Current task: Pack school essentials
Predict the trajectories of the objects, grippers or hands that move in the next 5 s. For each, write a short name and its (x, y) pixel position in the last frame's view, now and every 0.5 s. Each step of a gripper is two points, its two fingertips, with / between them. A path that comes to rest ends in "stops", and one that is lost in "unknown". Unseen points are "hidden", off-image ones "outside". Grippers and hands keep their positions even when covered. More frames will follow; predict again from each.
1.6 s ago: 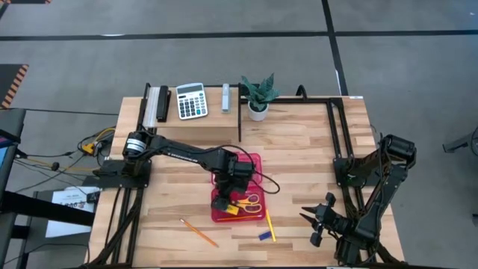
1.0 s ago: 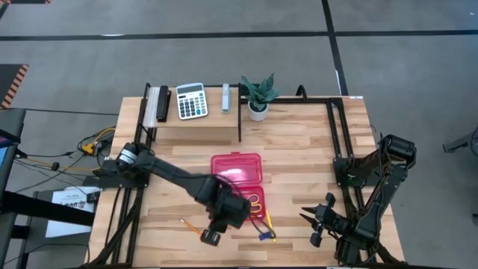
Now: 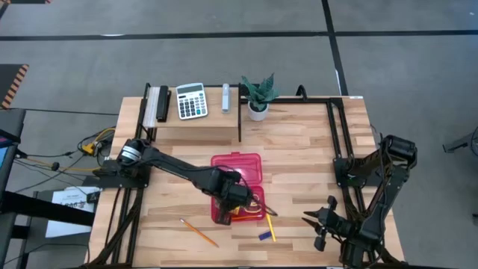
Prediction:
robot's left gripper: (234, 202)/(234, 202) (228, 229)/(228, 229) (221, 227)/(221, 227) (226, 210)/(226, 210) (234, 192)/(234, 192) (231, 181)/(231, 181) (227, 192)/(227, 192) (218, 228)/(218, 232) (210, 230)/(208, 244) (202, 226)/(200, 239) (203, 228)/(199, 240)

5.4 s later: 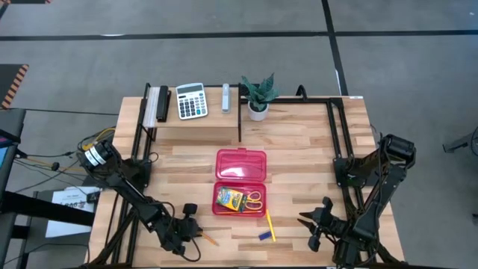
orange pencil: (199, 233) (206, 232) (226, 215) (239, 207) (242, 208) (241, 208) (240, 208) stops
robot's left gripper: (200, 232)/(200, 235) (209, 234)/(209, 234) (232, 214)/(232, 214) (240, 208)/(240, 208) (243, 210)/(243, 210) (243, 203)/(243, 207) (257, 217)/(254, 225) (272, 234)/(267, 242) (277, 226)/(271, 232) (274, 223)/(269, 229) (270, 221)/(268, 223)
robot's right gripper: (297, 219)/(299, 214) (297, 219)/(299, 214) (297, 219)/(299, 213) (297, 219)/(299, 213) (297, 219)/(299, 214) (298, 220)/(299, 214) (298, 220)/(299, 214) (299, 222)/(300, 217) (302, 228)/(304, 222) stops

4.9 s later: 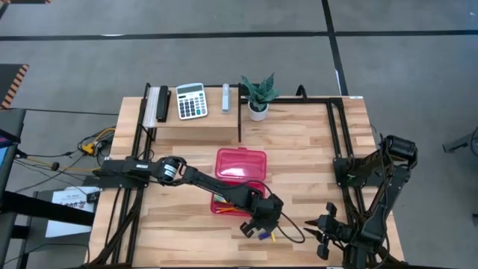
yellow highlighter pen: (270, 225) (271, 223) (272, 225) hidden hidden hidden (266, 235) hidden hidden hidden (238, 208)
robot's left gripper: (270, 222)/(266, 226) (268, 222)/(268, 223) (281, 223)/(281, 223) (280, 224)/(277, 232) (278, 225)/(277, 231) (279, 229)/(279, 229) (278, 238)/(277, 238) (260, 208)/(260, 208) (249, 206)/(249, 206) (250, 204)/(251, 210) (274, 222)/(275, 230)

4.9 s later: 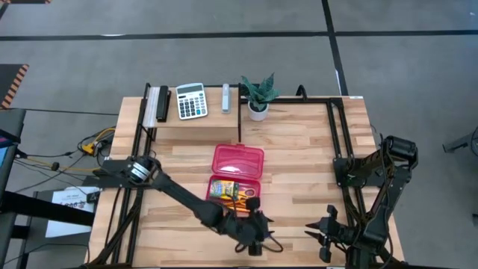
robot's left gripper: (274, 221)/(274, 229) (269, 229)/(270, 238) (267, 230)/(268, 238) (266, 231)/(266, 232) (270, 234)/(270, 234) (273, 235)/(273, 235) (273, 231)/(273, 239) (271, 228)/(272, 239) (270, 233)/(270, 234) (274, 233)/(274, 234) (269, 229)/(269, 229)

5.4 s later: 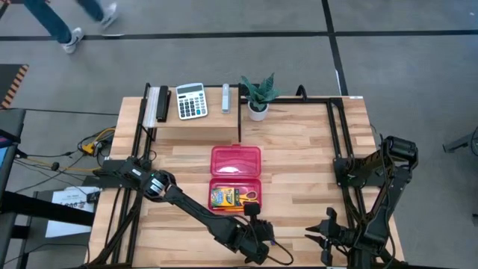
robot's left gripper: (269, 226)/(269, 227) (273, 227)/(273, 239) (272, 228)/(271, 240) (279, 233)/(277, 245) (279, 235)/(277, 246) (278, 235)/(275, 247) (279, 234)/(276, 246) (279, 238)/(275, 249) (274, 243)/(274, 244) (278, 244)/(278, 244) (280, 238)/(280, 239)

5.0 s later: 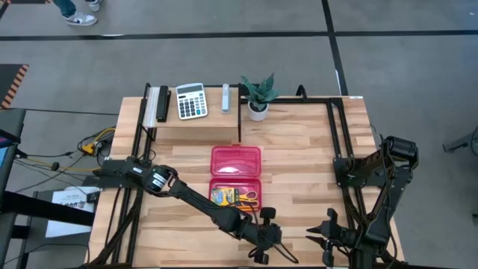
robot's left gripper: (280, 238)/(280, 239) (274, 228)/(274, 228) (269, 226)/(269, 235) (259, 230)/(260, 238) (260, 237)/(262, 245) (260, 239)/(261, 247) (261, 233)/(262, 241) (264, 229)/(264, 236) (261, 232)/(262, 236) stops
robot's right gripper: (306, 237)/(306, 231) (306, 237)/(306, 231) (302, 234)/(303, 228) (289, 242)/(290, 236) (280, 254)/(280, 248) (266, 248)/(266, 242) (267, 252)/(267, 246) (273, 259)/(273, 252) stops

